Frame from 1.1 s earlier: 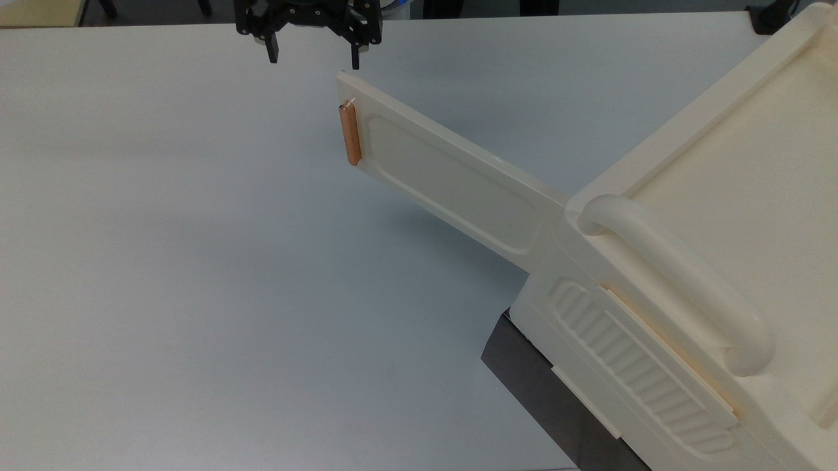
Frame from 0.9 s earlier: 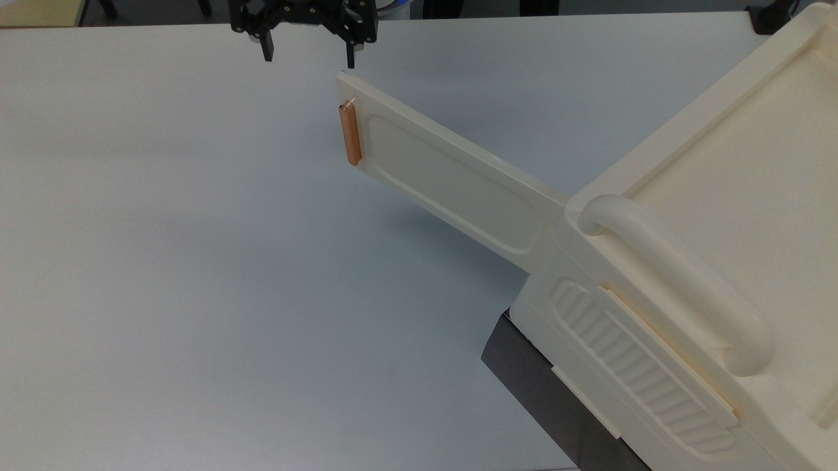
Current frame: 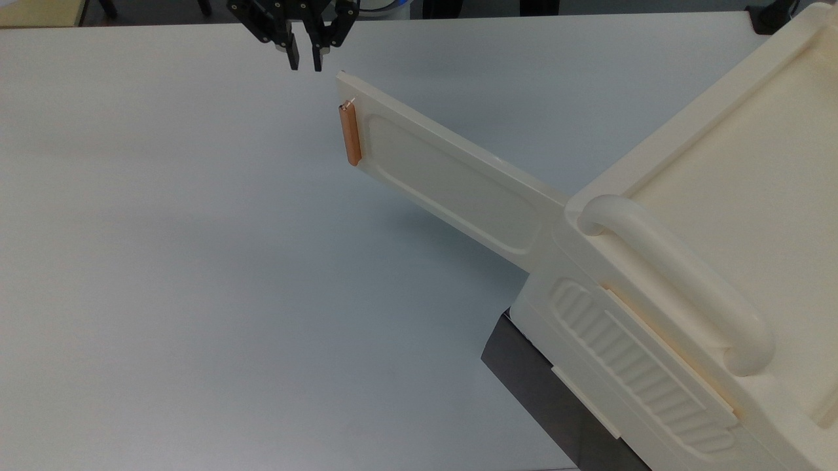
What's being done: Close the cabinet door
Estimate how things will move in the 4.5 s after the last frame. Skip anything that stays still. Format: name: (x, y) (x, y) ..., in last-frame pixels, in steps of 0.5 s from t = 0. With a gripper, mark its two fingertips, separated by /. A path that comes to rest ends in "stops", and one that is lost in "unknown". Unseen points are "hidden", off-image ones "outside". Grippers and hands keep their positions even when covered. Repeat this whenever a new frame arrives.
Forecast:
white cabinet door with copper handle: (448, 175) (448, 175) (448, 175) (452, 172) (496, 156) (601, 144) hidden hidden hidden hidden
gripper: (295, 63)/(321, 64) (292, 65)/(293, 65) (278, 82)/(279, 82) (343, 110)/(344, 110) (459, 118)/(460, 118) (614, 69)/(615, 68) (607, 73)/(608, 73) (526, 102)/(527, 101) (348, 83)/(349, 83) (283, 54)/(309, 57)

